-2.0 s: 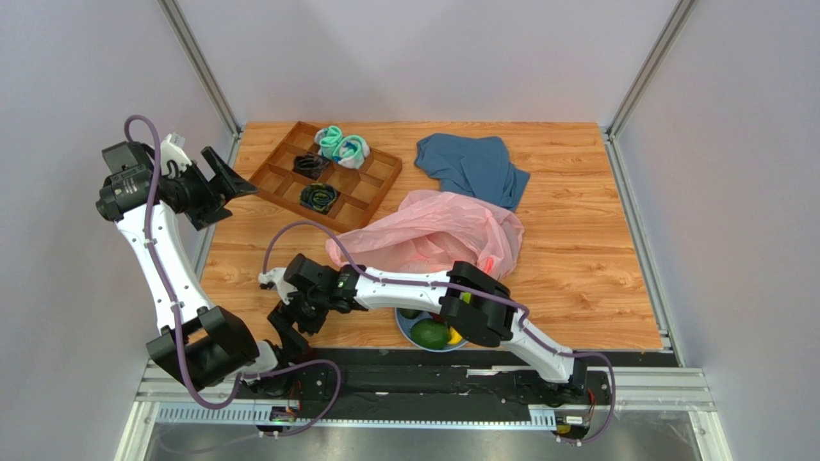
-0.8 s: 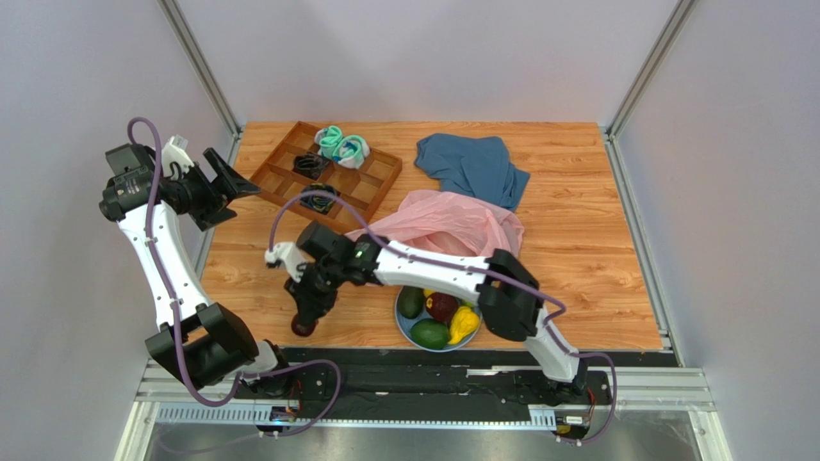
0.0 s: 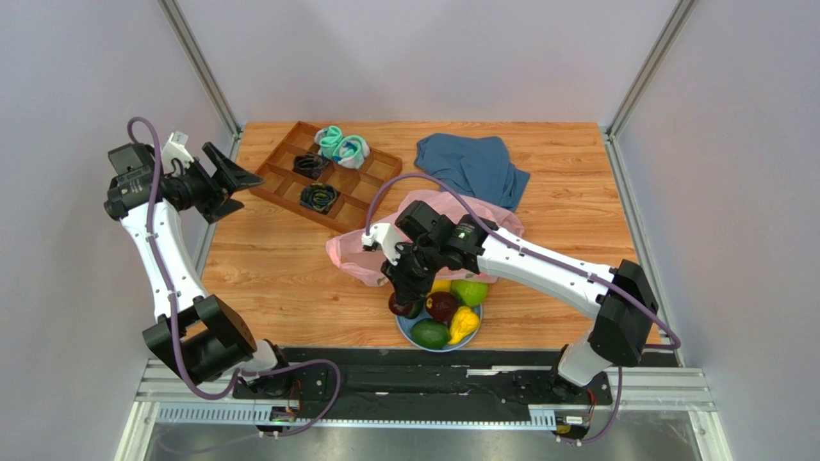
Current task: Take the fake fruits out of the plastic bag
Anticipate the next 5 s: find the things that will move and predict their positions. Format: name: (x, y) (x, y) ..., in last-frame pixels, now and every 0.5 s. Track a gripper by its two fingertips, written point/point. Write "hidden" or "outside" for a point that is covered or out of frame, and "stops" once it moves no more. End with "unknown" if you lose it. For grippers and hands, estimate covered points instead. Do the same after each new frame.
dark purple plum: (401, 303) (409, 307) (409, 309) (416, 316) (413, 322) stops
pink plastic bag: (433, 237) (433, 237) (433, 237) (433, 237) (433, 237) (433, 237) (433, 237) (433, 239) (466, 205) (478, 235) (479, 241)
robot's left gripper: (242, 203)/(260, 180) (246, 211)/(264, 187) (246, 211)/(264, 187) (246, 210)/(264, 187) (246, 210)/(263, 186) (251, 211)/(268, 188) (316, 229)/(338, 223) (342, 261)/(352, 259) (389, 173)/(389, 173) (408, 220)/(408, 220) (407, 212)/(407, 212)
robot's right gripper: (400, 299)/(402, 294) (407, 300)/(410, 296) (407, 304)/(411, 300) (413, 310)/(417, 306) (410, 316)/(426, 298) (405, 298)/(417, 280) (443, 232)/(454, 220) (462, 256)/(475, 248) (541, 200)/(558, 198) (517, 248)/(534, 237) (486, 244)/(490, 236)

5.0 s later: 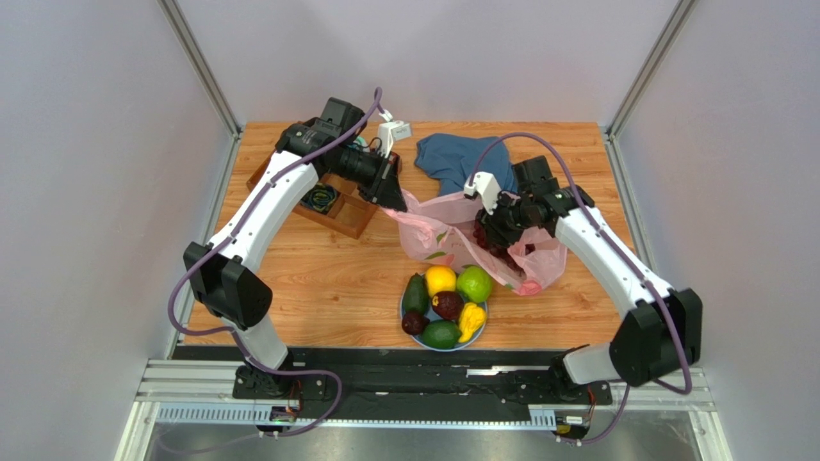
pink plastic bag: (479, 241) (472, 234) (473, 212) (484, 192) (470, 204) (428, 196) (414, 215) stops
bunch of dark red grapes: (493, 243) hidden (484, 207) (480, 186) (468, 139) (457, 254) (452, 288) (446, 298) (467, 262) stops
robot's left gripper: (407, 210)/(407, 210) (405, 209)/(405, 209) (411, 184)/(411, 184) (422, 140)/(422, 140) (419, 135)/(419, 135) (376, 116)/(407, 129) (359, 113)/(392, 129) (354, 121)/(387, 137) (332, 153)/(364, 167) (355, 210)/(379, 226) (352, 217)/(375, 233)
robot's right gripper: (488, 241)/(492, 232) (498, 260)/(510, 237) (494, 209)/(495, 208) (489, 168)/(489, 168) (486, 122)/(487, 121) (468, 247)/(469, 246) (459, 278)/(459, 277) (449, 289)/(449, 288) (471, 250)/(471, 249) stops

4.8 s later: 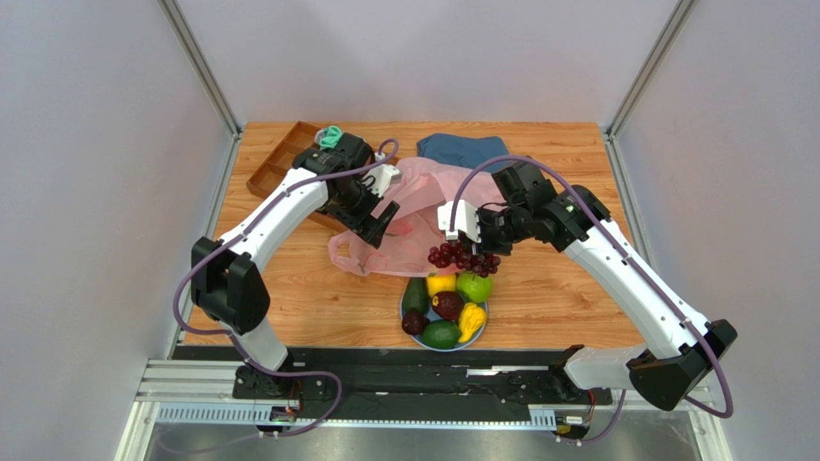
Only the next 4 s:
pink plastic bag: (415, 218) (415, 208) (409, 182) (402, 171) (403, 184) (401, 195) stops
bunch of dark red grapes: (464, 259) (465, 259) (453, 278) (443, 295) (441, 302) stops
robot's left gripper: (353, 227)/(378, 246) (379, 180)/(379, 180) (387, 108)/(387, 108) (377, 106)/(379, 107) (376, 114)/(377, 114) (371, 113)/(382, 119) (362, 110)/(390, 123) (322, 107)/(359, 123) (286, 210)/(323, 218)
robot's right gripper: (469, 248)/(469, 247) (471, 249)/(471, 248) (459, 257)/(459, 256) (451, 283)/(450, 283) (447, 286)/(446, 285) (456, 288)/(443, 259) (474, 252)/(472, 218) (537, 192)/(577, 181) (530, 197)/(569, 193)

